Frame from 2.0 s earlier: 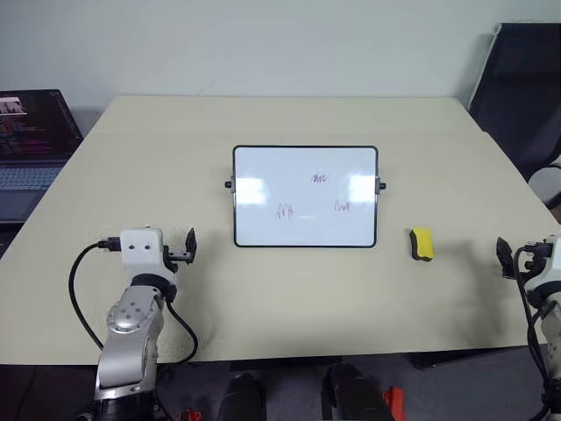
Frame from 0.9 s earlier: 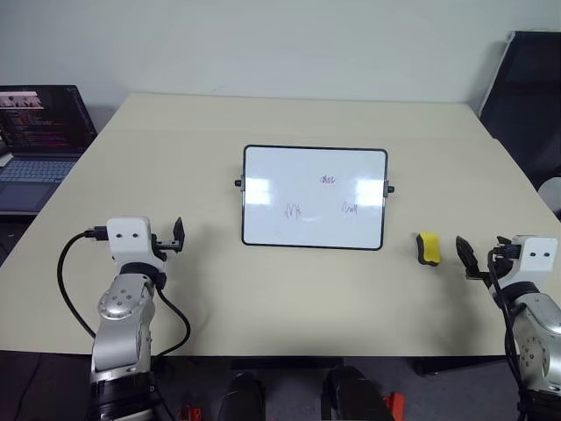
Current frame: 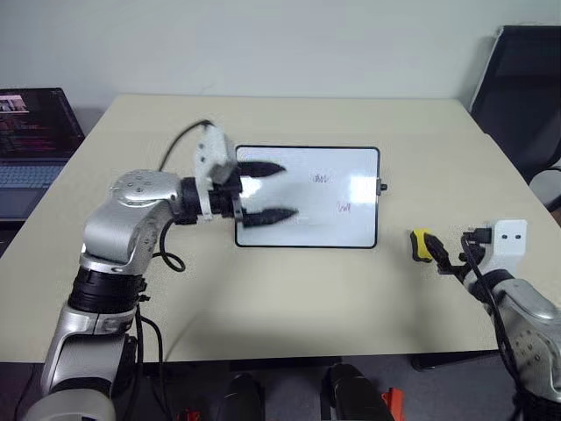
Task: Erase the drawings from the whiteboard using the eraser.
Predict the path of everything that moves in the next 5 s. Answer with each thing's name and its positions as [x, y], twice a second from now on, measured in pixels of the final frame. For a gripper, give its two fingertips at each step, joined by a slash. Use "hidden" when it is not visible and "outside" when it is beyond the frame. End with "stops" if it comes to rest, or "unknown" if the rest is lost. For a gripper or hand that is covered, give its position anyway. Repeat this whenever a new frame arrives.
yellow and black eraser: [422, 245] [426, 246] [426, 246] [426, 246] [398, 223] [361, 204] [349, 209] [357, 215] [350, 213] [347, 203] [345, 213]
left gripper: [298, 211]/[287, 169] [319, 237]/[319, 190] [315, 242]/[314, 196] [306, 245]/[302, 203] [281, 234]/[265, 200] [271, 237]/[254, 205] [277, 249]/[265, 215] [272, 258]/[261, 223] stops
right gripper: [424, 233]/[465, 232] [415, 232]/[447, 228] [415, 234]/[439, 232] [413, 235]/[434, 232] [381, 217]/[404, 218] [345, 202]/[366, 197] [336, 208]/[356, 202] [345, 216]/[363, 208] [339, 216]/[356, 207] [337, 206]/[353, 197] [334, 216]/[351, 207]

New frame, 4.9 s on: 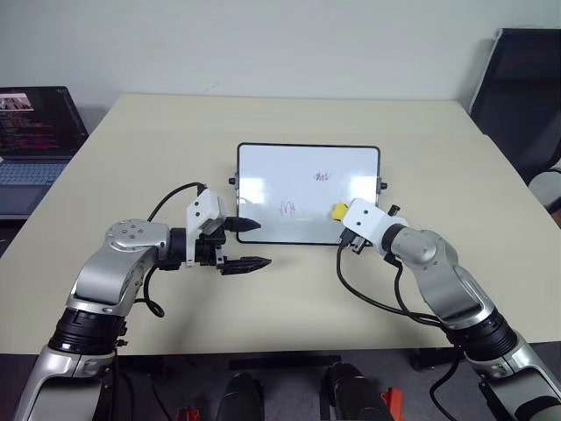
yellow and black eraser: [345, 215] [345, 207] [348, 212] [336, 197] [325, 178] [329, 182] [336, 173] [330, 188] [334, 187] [329, 224] [314, 219]
left gripper: [272, 261]/[261, 226] [271, 251]/[258, 218] [272, 230]/[253, 200] [277, 223]/[255, 193] [280, 227]/[260, 196] [280, 231]/[261, 199] [278, 235]/[259, 203] [277, 237]/[259, 204] [271, 240]/[252, 210] [240, 246]/[218, 219] [235, 252]/[212, 225]
right gripper: [336, 218]/[352, 209] [328, 206]/[349, 200] [330, 210]/[351, 205] [319, 194]/[340, 190] [313, 180]/[331, 173] [318, 185]/[335, 176] [325, 178]/[342, 167] [320, 193]/[335, 182] [320, 187]/[339, 180] [310, 226]/[330, 217] [297, 223]/[316, 212]

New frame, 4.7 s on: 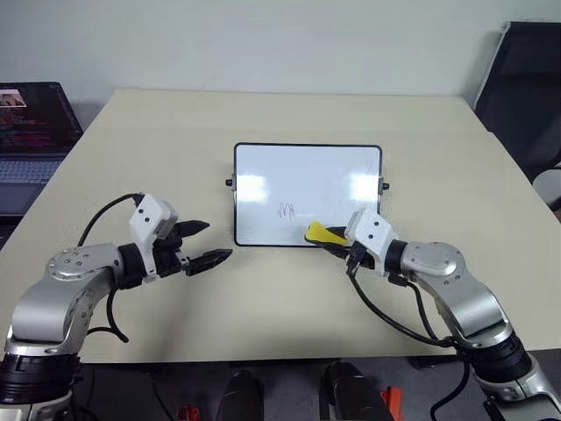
yellow and black eraser: [325, 235] [307, 208] [291, 191] [297, 194] [302, 209] [308, 225] [360, 207] [371, 207] [404, 220] [430, 230] [430, 233]
left gripper: [233, 250]/[210, 225] [236, 253]/[213, 226] [238, 255]/[216, 227] [240, 257]/[218, 229] [242, 259]/[221, 230] [245, 261]/[224, 232] [275, 244]/[259, 210] [310, 246]/[302, 208] [342, 251]/[341, 209] [367, 256]/[371, 212] [350, 253]/[349, 213]
right gripper: [305, 239]/[325, 228] [292, 213]/[310, 201] [281, 196]/[296, 184] [288, 200]/[302, 187] [293, 215]/[306, 202] [298, 231]/[310, 217] [346, 207]/[365, 201] [357, 204]/[378, 200] [390, 213]/[411, 209] [417, 220]/[441, 218] [418, 229]/[459, 228]

